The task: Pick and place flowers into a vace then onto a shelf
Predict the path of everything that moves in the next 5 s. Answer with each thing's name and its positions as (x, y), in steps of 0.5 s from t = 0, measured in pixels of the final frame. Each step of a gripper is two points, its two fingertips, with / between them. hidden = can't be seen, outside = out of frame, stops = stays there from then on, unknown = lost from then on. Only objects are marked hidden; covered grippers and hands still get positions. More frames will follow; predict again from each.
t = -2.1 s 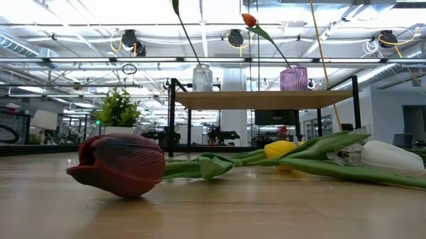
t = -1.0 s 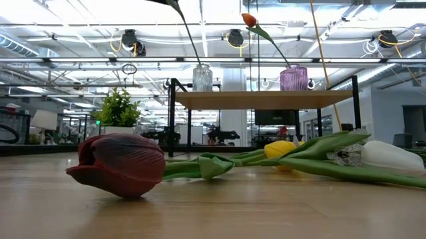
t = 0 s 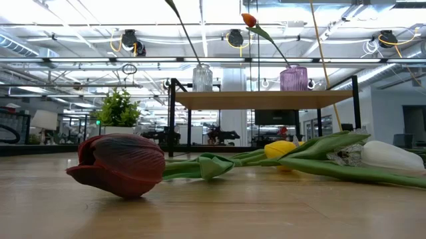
clear ribbed glass vase: (202, 78) (202, 78) (202, 78) (202, 78) (202, 78) (203, 78) (203, 78) (206, 78) (217, 78) (213, 77) (213, 77)
dark purple tulip: (179, 18) (179, 18) (177, 19) (178, 19) (180, 18) (182, 20) (184, 19) (185, 21) (190, 26) (192, 34) (186, 32)
robot's left gripper: outside outside (175, 5)/outside outside outside outside outside outside outside outside outside
robot's right gripper: outside outside outside outside outside outside (192, 20)/(199, 26) (197, 27)/(197, 28) (197, 33)/(198, 34) (201, 32)/(203, 34) (205, 0)/(209, 4)

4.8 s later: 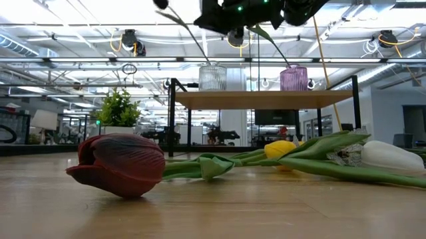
dark red tulip: (156, 166) (156, 166) (156, 166) (156, 166) (156, 166) (150, 163) (169, 50) (220, 12) (273, 8) (286, 14) (281, 18)
white tulip: (319, 156) (319, 156) (319, 156) (319, 156) (319, 156) (319, 156) (331, 157) stops
yellow tulip with broad leaf: (336, 160) (336, 160) (336, 160) (336, 160) (336, 160) (336, 160) (346, 162) stops
pale gray flower sprig: (349, 155) (349, 155) (349, 155) (349, 155) (349, 155) (349, 155) (369, 156) (375, 157) stops
robot's right gripper: (200, 22)/(204, 25) outside outside outside (207, 87)/(192, 101) (211, 131)/(199, 135) (191, 44)/(191, 45) outside outside outside (281, 19)/(283, 20)

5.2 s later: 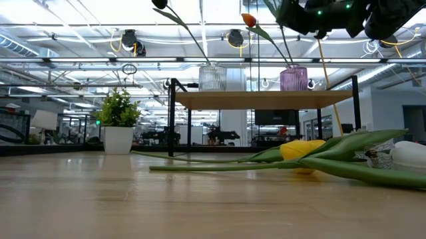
dark red tulip: (278, 20) (273, 32) (272, 32) stops
yellow tulip with curved stem: (254, 155) (254, 155) (254, 155) (254, 155) (254, 155) (254, 154) (254, 154) (244, 124) (228, 73) (213, 22) (222, 6)
robot's left gripper: outside outside outside (186, 30)/(191, 10) (253, 128)/(264, 121) (245, 160)/(256, 157) (250, 165)/(251, 165) (258, 92)/(258, 92) outside outside outside
robot's right gripper: (279, 25)/(283, 27) (277, 20)/(282, 23) outside outside outside outside outside outside outside outside outside

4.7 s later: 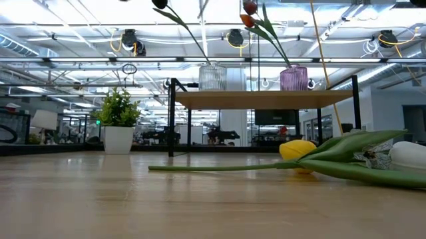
yellow tulip with curved stem: (206, 2) (233, 9) (235, 12) (238, 13) (255, 27) (274, 43) (273, 41) (271, 39) stops
robot's left gripper: outside outside outside outside (248, 2)/(249, 1) (242, 2)/outside outside outside outside outside outside
robot's right gripper: outside outside outside outside outside outside outside outside/(304, 2) (311, 19)/(317, 27) (296, 25)/(306, 39) (282, 34)/(289, 43)

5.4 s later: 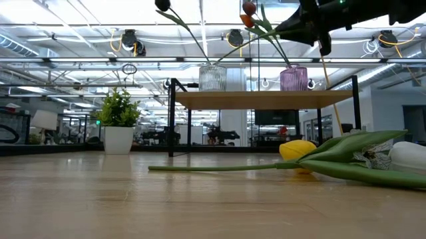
clear ribbed glass vase: (213, 77) (213, 77) (213, 77) (207, 77) (196, 78) (196, 78) (196, 78) (199, 79) (201, 79) stops
dark purple tulip: (187, 33) (186, 32) (186, 32) (181, 34) (173, 37) (174, 35) (174, 35) (177, 36) (179, 37) stops
yellow tulip with curved stem: (268, 36) (262, 29) (242, 20) (234, 23) (230, 28) (230, 28) (230, 28) (232, 30) (234, 31) (236, 32) (238, 32)
robot's left gripper: outside outside outside outside outside outside (175, 46)/(176, 46) (192, 84)/(192, 84) (200, 80)/(200, 80) (206, 70)/(206, 70) (213, 23)/(214, 20)
robot's right gripper: (277, 29)/(281, 36) (276, 23)/(276, 23) (262, 9)/(262, 9) (240, 21)/(241, 21) (242, 11)/(247, 18) outside outside outside outside outside outside

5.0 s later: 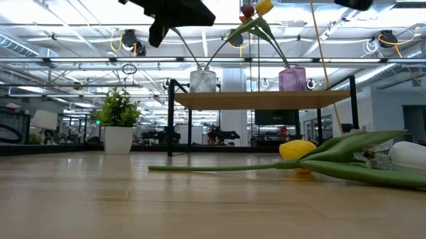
white tulip: (333, 157) (333, 157) (332, 158) (329, 159) (329, 159) (328, 158) (325, 157) (222, 64) (190, 149) stops
yellow tulip with broad leaf: (349, 163) (349, 163) (349, 163) (349, 163) (349, 163) (346, 164) (338, 166) (343, 169) stops
pale gray flower sprig: (375, 157) (375, 157) (372, 157) (362, 157) (361, 157) (345, 142) (307, 106) hidden hidden (306, 8) (290, 13)
robot's left gripper: (213, 23)/(214, 20) (213, 39)/(218, 20) (213, 35)/(218, 18) (213, 33)/(218, 16) (213, 33)/(218, 16) (216, 40)/(221, 25) (216, 44)/(222, 29) (216, 38)/(221, 22) stops
robot's right gripper: outside (405, 7)/(402, 17) outside outside (381, 103)/(393, 113) (383, 146)/(394, 153) (346, 116)/(346, 117) outside outside outside outside

